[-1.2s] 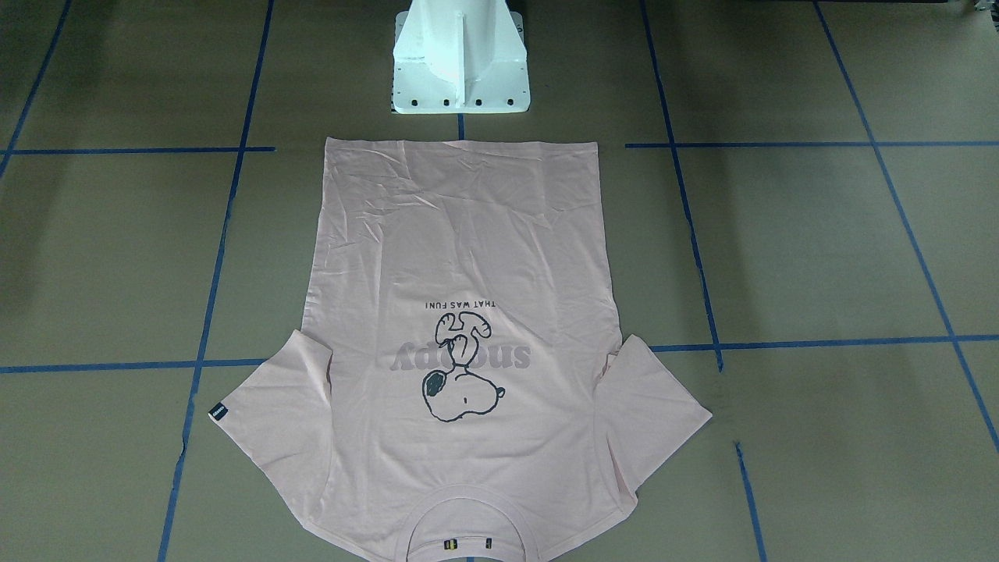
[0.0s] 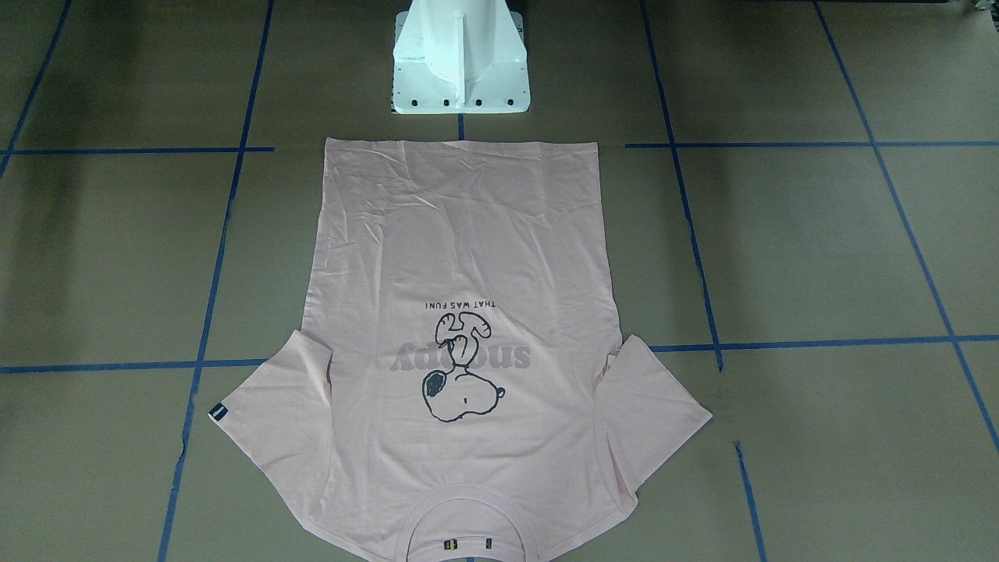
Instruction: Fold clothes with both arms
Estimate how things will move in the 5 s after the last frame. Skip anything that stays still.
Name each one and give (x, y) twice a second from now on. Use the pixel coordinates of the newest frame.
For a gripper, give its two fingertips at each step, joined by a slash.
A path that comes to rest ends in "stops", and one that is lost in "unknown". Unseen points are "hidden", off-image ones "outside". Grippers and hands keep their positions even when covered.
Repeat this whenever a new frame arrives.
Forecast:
robot's left gripper: outside outside outside outside stops
robot's right gripper: outside outside (24, 362)/outside (172, 430)/(125, 433) (229, 422)/(190, 423) (234, 421)/(198, 421) (233, 421)/(199, 421) (232, 421)/(201, 421) (231, 421)/(202, 421) (225, 420)/(223, 420) (258, 423)/(257, 423)

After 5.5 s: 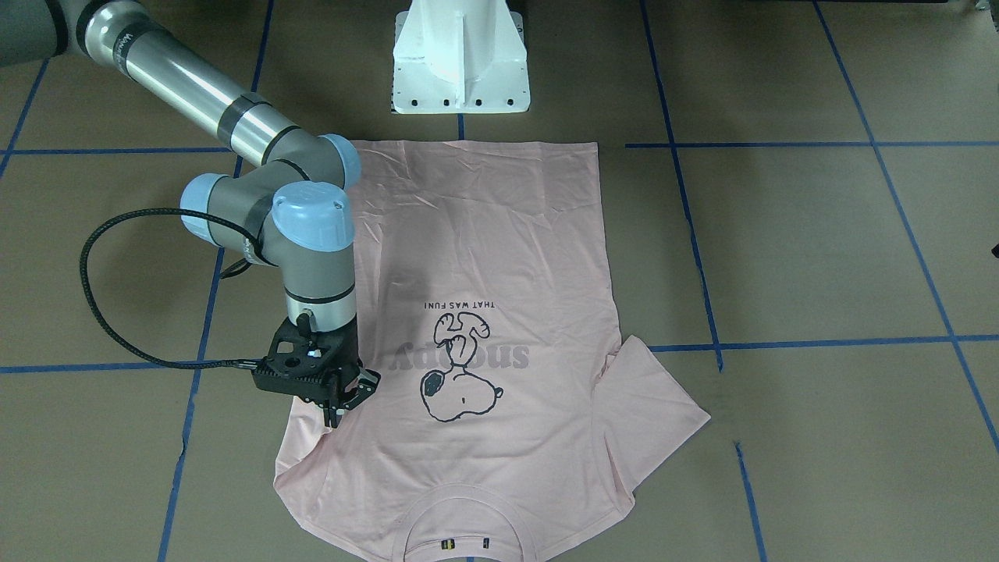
robot's left gripper: outside/(997, 261) outside/(997, 259) outside/(953, 270) (881, 340)/(823, 317) (755, 387)/(709, 378) (728, 410)/(691, 406) (729, 423)/(696, 420) (725, 426)/(698, 424) (715, 422)/(692, 420) stops
robot's right gripper: (333, 423)/(332, 422) (372, 417)/(337, 412) (373, 412)/(308, 411) (218, 397)/(144, 411) (86, 364)/(8, 386) (74, 356)/outside stops

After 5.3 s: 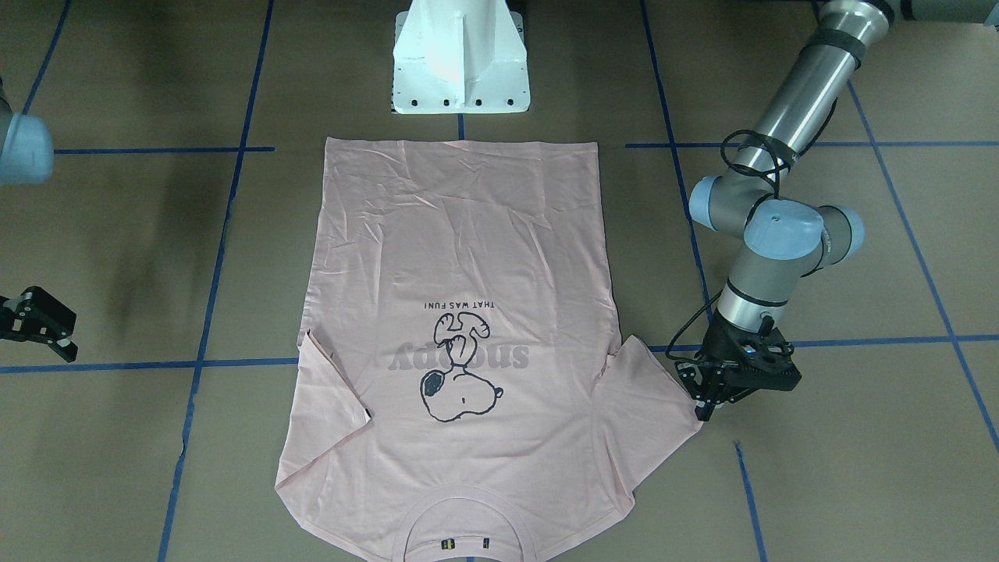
robot's left gripper: (700, 419)/(699, 419) (681, 408)/(680, 408) (633, 389)/(632, 389) (582, 412)/(582, 412) (574, 421)/(572, 422) (591, 366)/(537, 363) (598, 273)/(539, 261) (596, 191)/(545, 181) (597, 148)/(558, 144) (604, 152)/(585, 151) (606, 153)/(588, 153)
robot's right gripper: (72, 357)/outside (72, 357)/outside (72, 357)/outside (73, 357)/outside (73, 357)/outside (90, 349)/(14, 365) (199, 255)/(137, 262) (308, 178)/(262, 178) (341, 139)/(305, 139) stops

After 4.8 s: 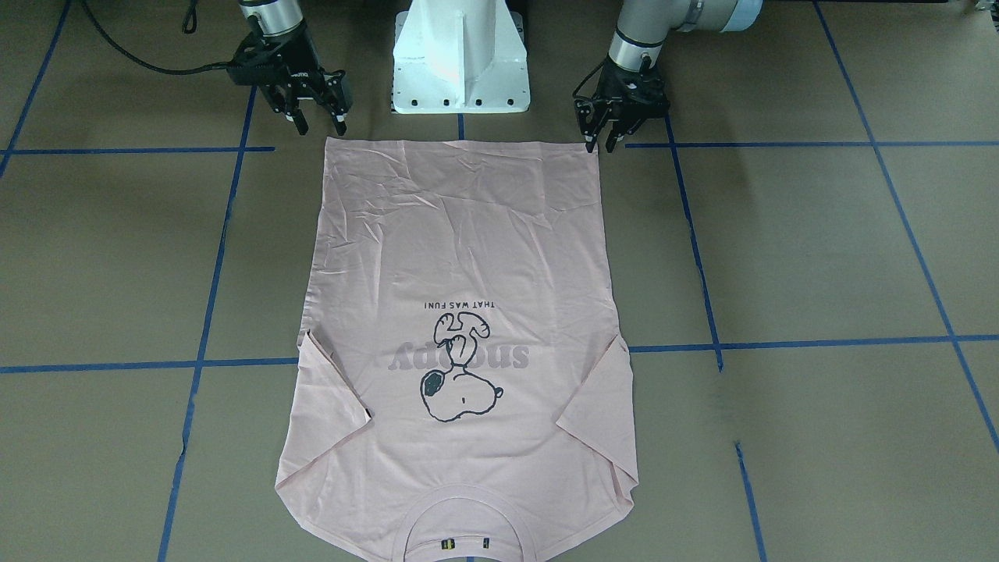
robot's left gripper: (606, 153)/(588, 153) (604, 152)/(588, 152) (601, 151)/(587, 151) (599, 152)/(588, 152) (592, 150)/(590, 150) (587, 147)/(586, 147) (581, 145)/(580, 145) (580, 145)/(579, 145) (580, 144)/(579, 144) (580, 144)/(579, 144) (576, 127)/(575, 127)
robot's right gripper: (342, 134)/(307, 134) (342, 135)/(306, 134) (342, 135)/(306, 134) (342, 135)/(306, 134) (342, 134)/(307, 134) (340, 133)/(315, 131) (335, 139)/(315, 137) (338, 144)/(318, 141) (340, 147)/(322, 144) (328, 149)/(328, 149) (322, 136)/(321, 136)

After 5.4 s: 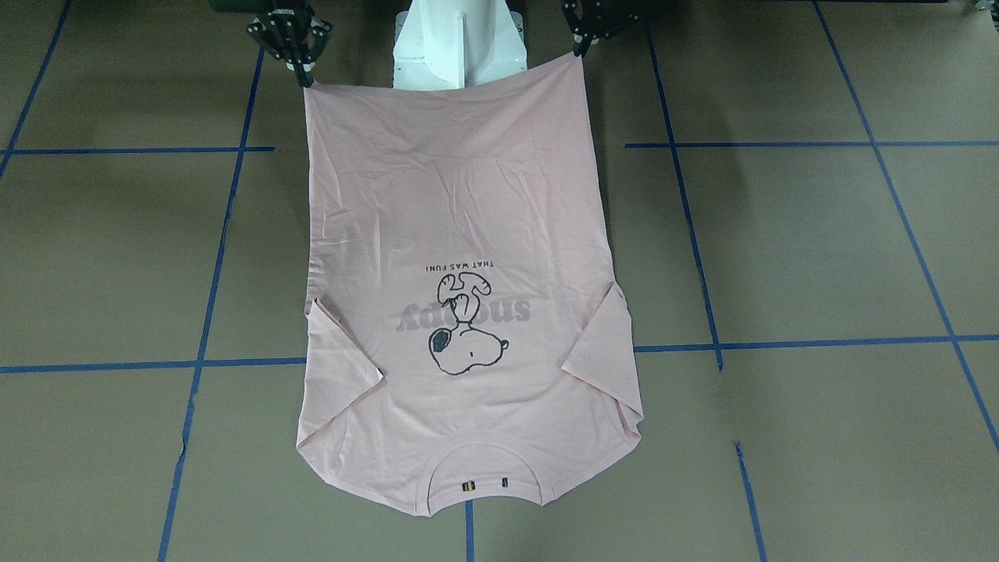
pink Snoopy T-shirt: (464, 293) (466, 283) (468, 272) (471, 270) (474, 299) (476, 307) stops
robot's left gripper: (577, 58)/(576, 58) outside (584, 7)/(583, 6) (613, 98)/(612, 98) (640, 194)/(639, 194) (647, 298)/(646, 298) (654, 354)/(653, 354) (648, 352)/(646, 352) (643, 348)/(642, 348) (642, 348)/(640, 348) (662, 327)/(613, 322)
robot's right gripper: (308, 87)/(308, 87) (291, 15)/(290, 15) (298, 40)/(297, 40) (318, 134)/(317, 134) (325, 226)/(324, 225) (346, 322)/(345, 322) (345, 371)/(344, 371) (330, 388)/(330, 387) (314, 405)/(313, 405) (311, 408)/(308, 408) (335, 393)/(289, 388)

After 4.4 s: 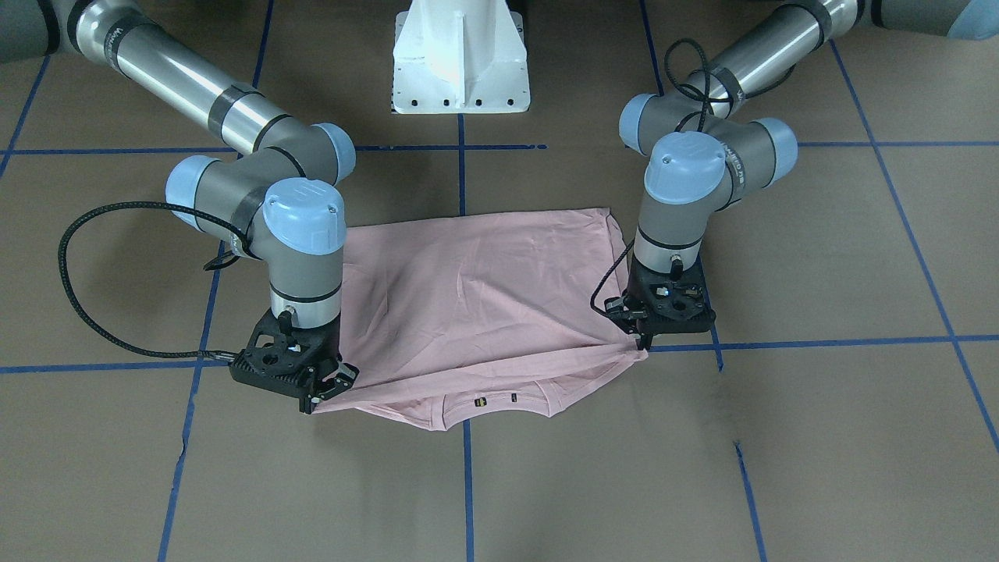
pink Snoopy T-shirt: (475, 312) (475, 312) (475, 312) (475, 312) (475, 312) (475, 312) (488, 319) (518, 334) (548, 350) (577, 369) (606, 388)
robot's left gripper: (642, 348)/(641, 348) (655, 335)/(613, 331) (671, 269)/(616, 260) (623, 231)/(591, 228) (616, 228)/(592, 226) (606, 222)/(590, 221) (601, 220)/(600, 220) (668, 276)/(668, 276) (743, 399)/(742, 399) (802, 467)/(792, 466) (824, 459)/(760, 446)
robot's right gripper: (310, 408)/(308, 408) (336, 400)/(294, 395) (314, 339)/(247, 340) (308, 331)/(242, 332) (307, 331)/(241, 332) (307, 331)/(241, 332) (307, 332)/(241, 333) (306, 333)/(240, 334) (305, 334)/(239, 335) (317, 335)/(252, 335) (423, 377)/(381, 368)

